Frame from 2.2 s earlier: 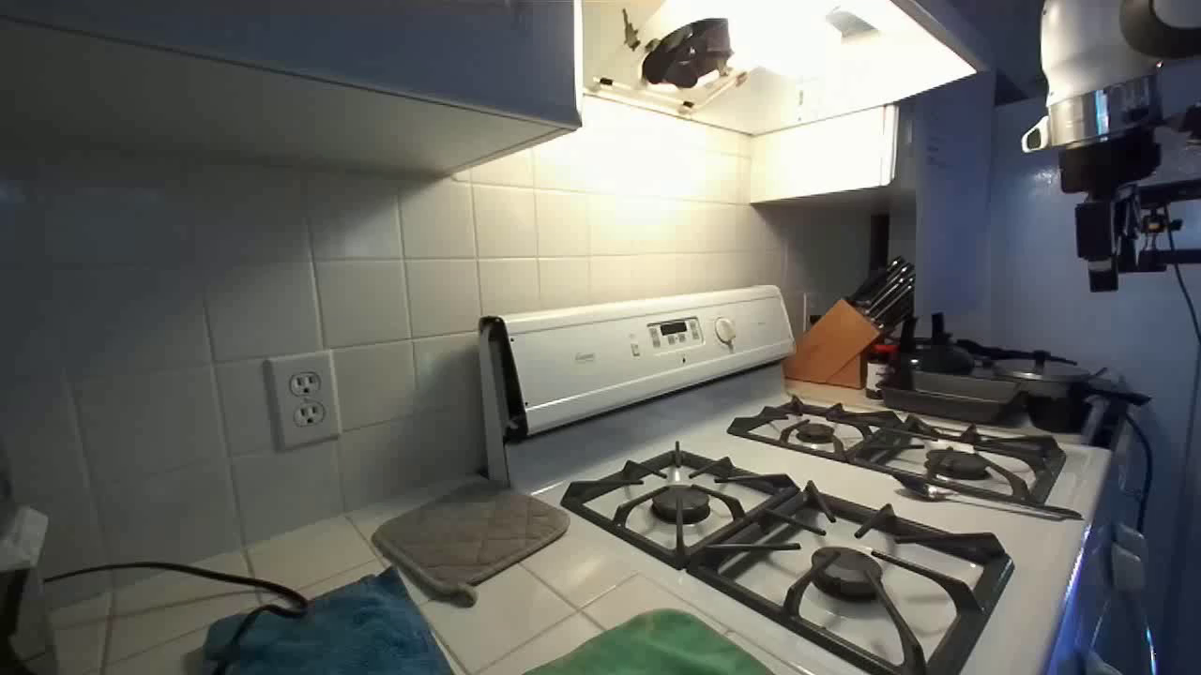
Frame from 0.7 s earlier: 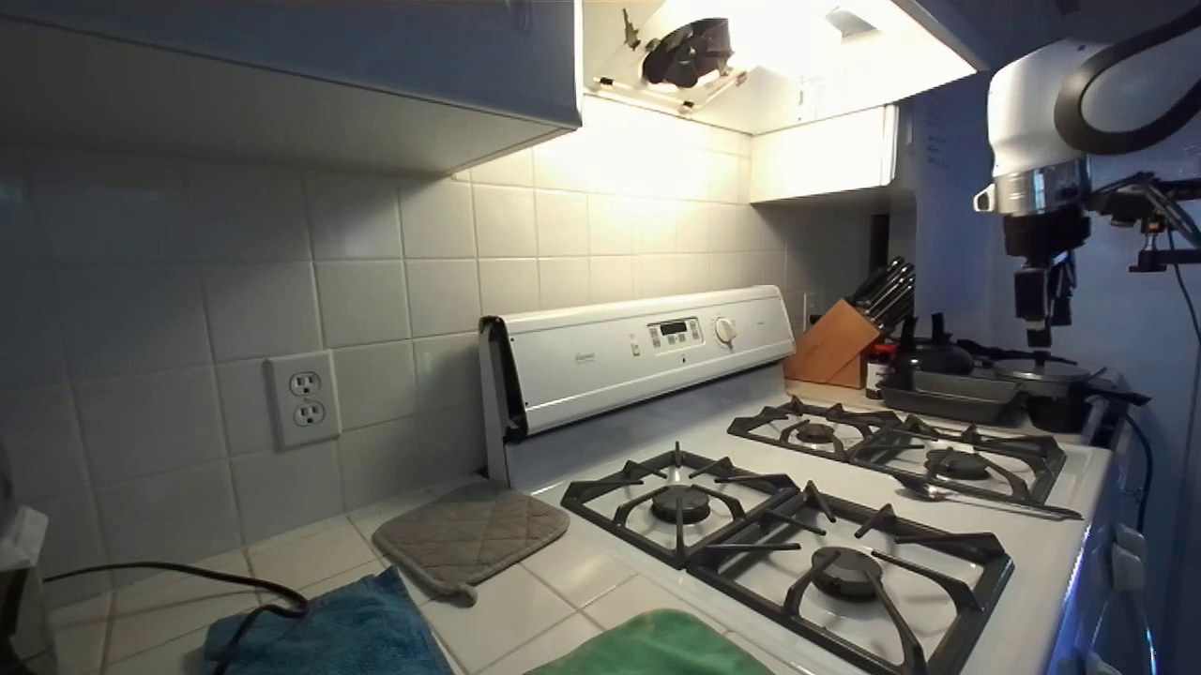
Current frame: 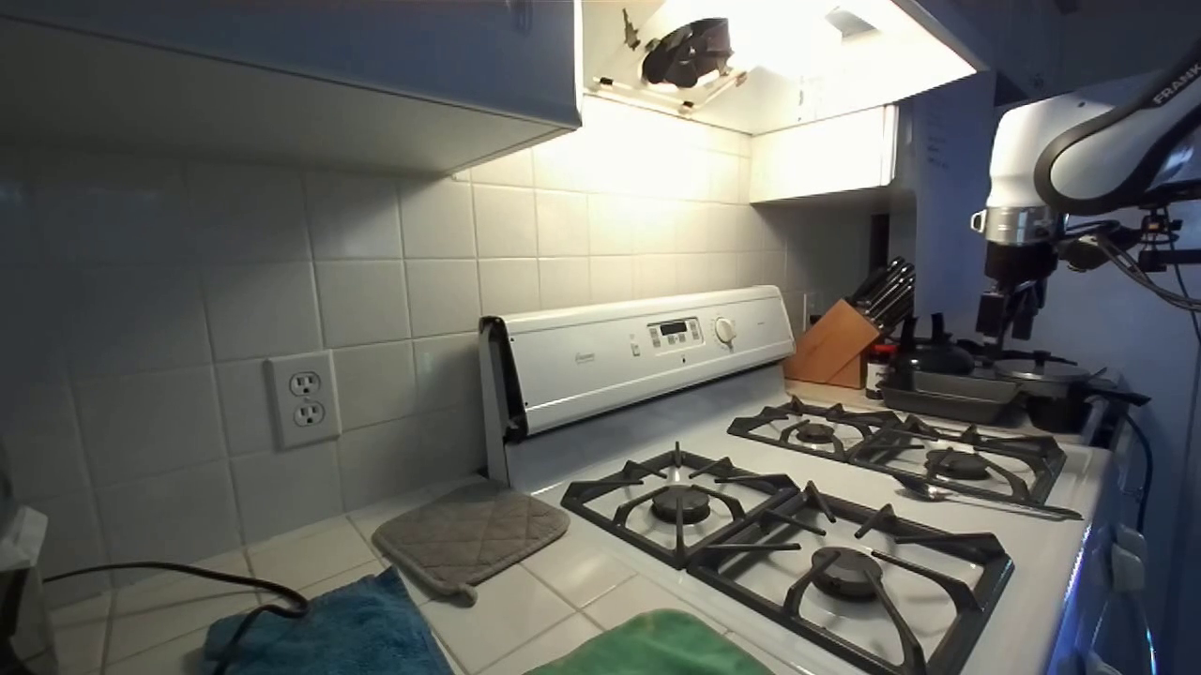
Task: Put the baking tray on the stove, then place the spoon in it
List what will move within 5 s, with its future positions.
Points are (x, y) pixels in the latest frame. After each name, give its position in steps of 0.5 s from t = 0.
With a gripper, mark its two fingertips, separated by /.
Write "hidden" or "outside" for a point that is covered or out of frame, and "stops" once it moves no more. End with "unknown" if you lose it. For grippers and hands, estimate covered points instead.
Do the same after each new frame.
gripper: (1020, 339)/(993, 357) (1021, 344)/(991, 361) (1021, 350)/(989, 368) (1018, 350)/(985, 368) (1009, 361)/(976, 376) (980, 375)/(951, 389) (961, 388)/(938, 403) (951, 394)/(931, 411) (942, 402)/(927, 415) (935, 411)/(931, 415) (935, 414)/(934, 415)

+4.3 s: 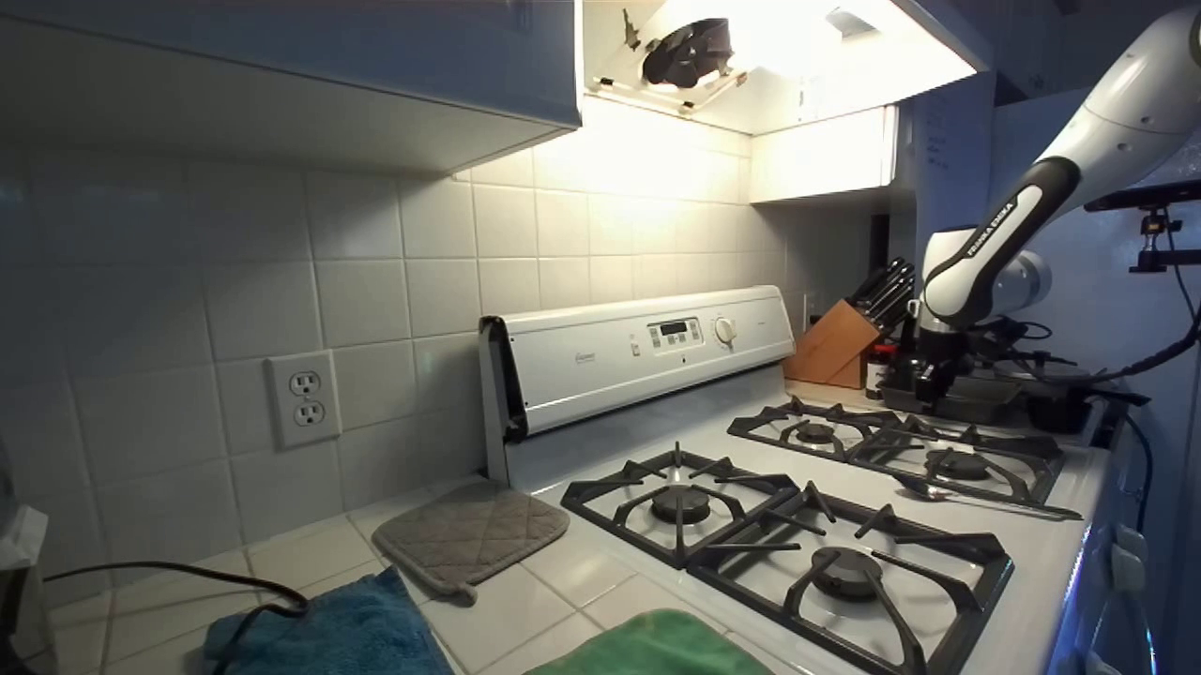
dark rectangular baking tray: (950, 396) (950, 396) (950, 396) (946, 393) (938, 390) (932, 388) (928, 387) (916, 383) (898, 384) (889, 386) (883, 387)
gripper: (937, 408)/(929, 415) (935, 414)/(934, 415) (935, 414)/(934, 415) (929, 409)/(928, 410) (922, 407)/(921, 408) (917, 403)/(916, 404) (913, 399)/(912, 400) (901, 395)/(900, 396) (878, 399)/(877, 400) (871, 401)/(871, 402) (865, 405)/(864, 406)

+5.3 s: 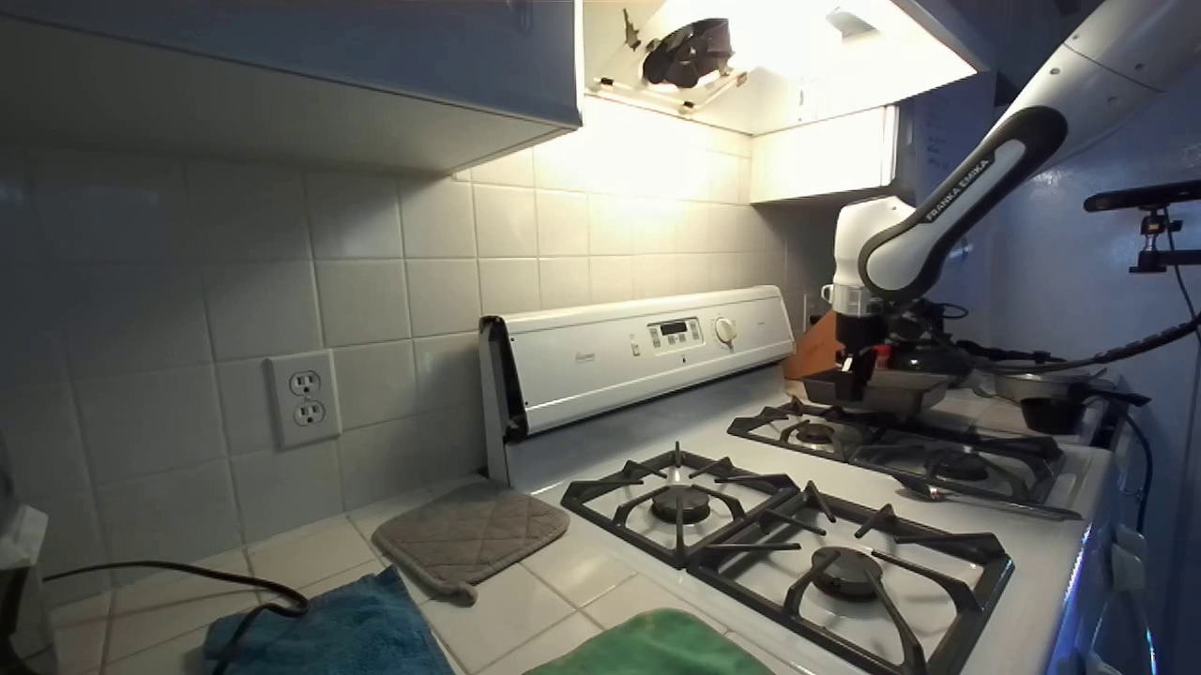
dark rectangular baking tray: (874, 390) (850, 395) (842, 400) stops
gripper: (856, 407)/(855, 408) (829, 408)/(828, 409) (816, 414)/(815, 415) (814, 411)/(809, 415) (815, 404)/(803, 415) (818, 397)/(800, 413) (842, 394)/(822, 411) (910, 383)/(895, 399) (971, 405)/(966, 422) (988, 445)/(995, 467) (970, 461)/(983, 480)

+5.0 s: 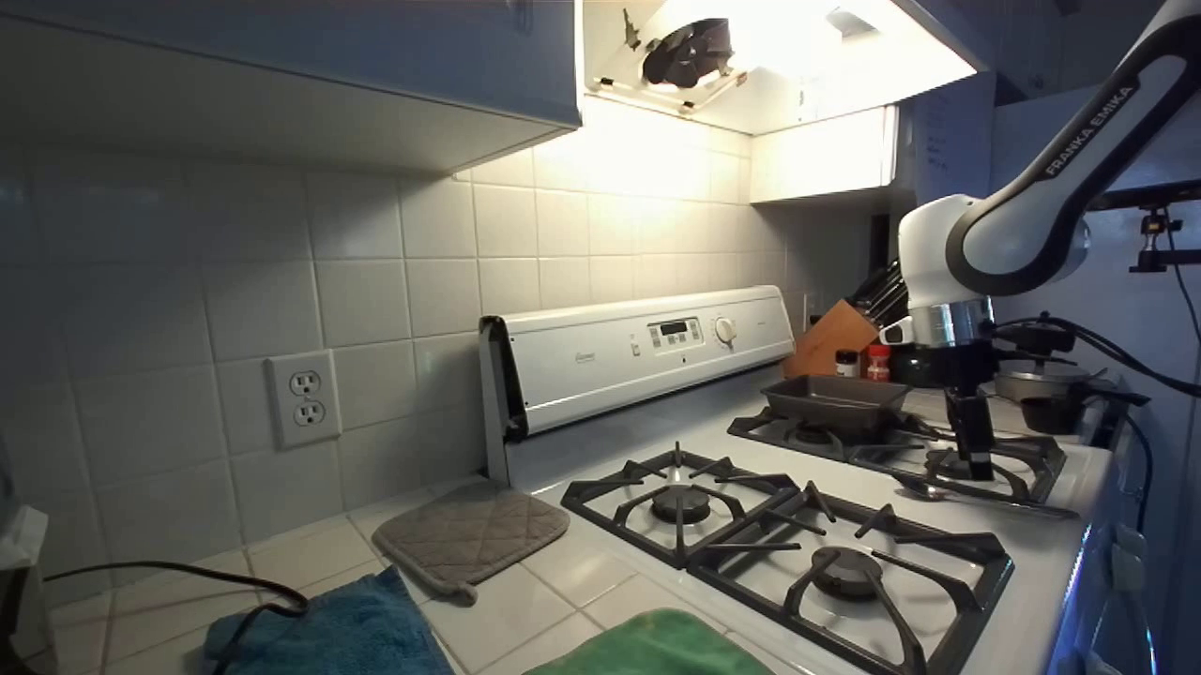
long metal spoon: (980, 497) (980, 497) (979, 497) (976, 497) (967, 492) (940, 466) (909, 434) (895, 400) (892, 386) (882, 387) (872, 395)
gripper: (970, 461)/(983, 480) (957, 473)/(973, 492) (965, 493)/(976, 508) (968, 504)/(970, 507) (962, 501)/(963, 503) (934, 474)/(935, 475) (902, 442)/(902, 443) (890, 401)/(889, 402) (896, 389)/(895, 390) (881, 390)/(880, 391) (870, 401)/(869, 402)

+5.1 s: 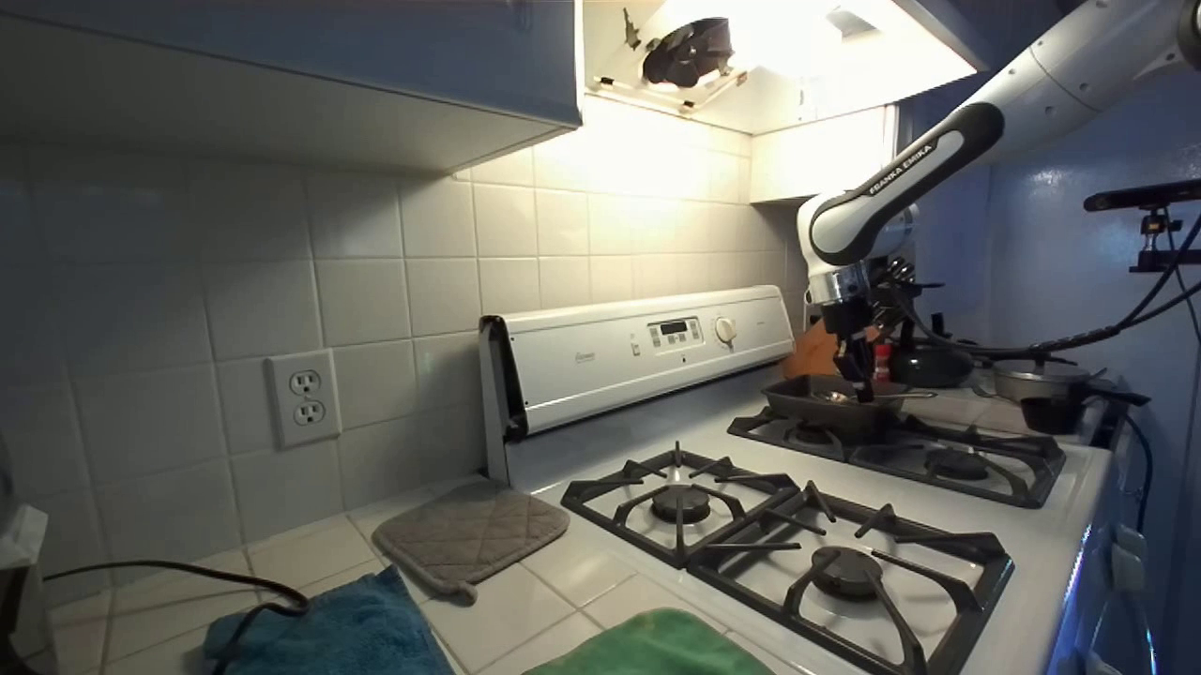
long metal spoon: (871, 396) (860, 397) (857, 398) (855, 398) (852, 398) stops
gripper: (869, 402)/(868, 403) (862, 402)/(860, 403) (856, 402)/(855, 403) (856, 405)/(853, 406) (855, 406)/(853, 407) (858, 409)/(855, 410) (863, 412)/(850, 416) (862, 408)/(844, 413) (854, 385)/(822, 393) (866, 369)/(833, 375) (888, 352)/(860, 357)

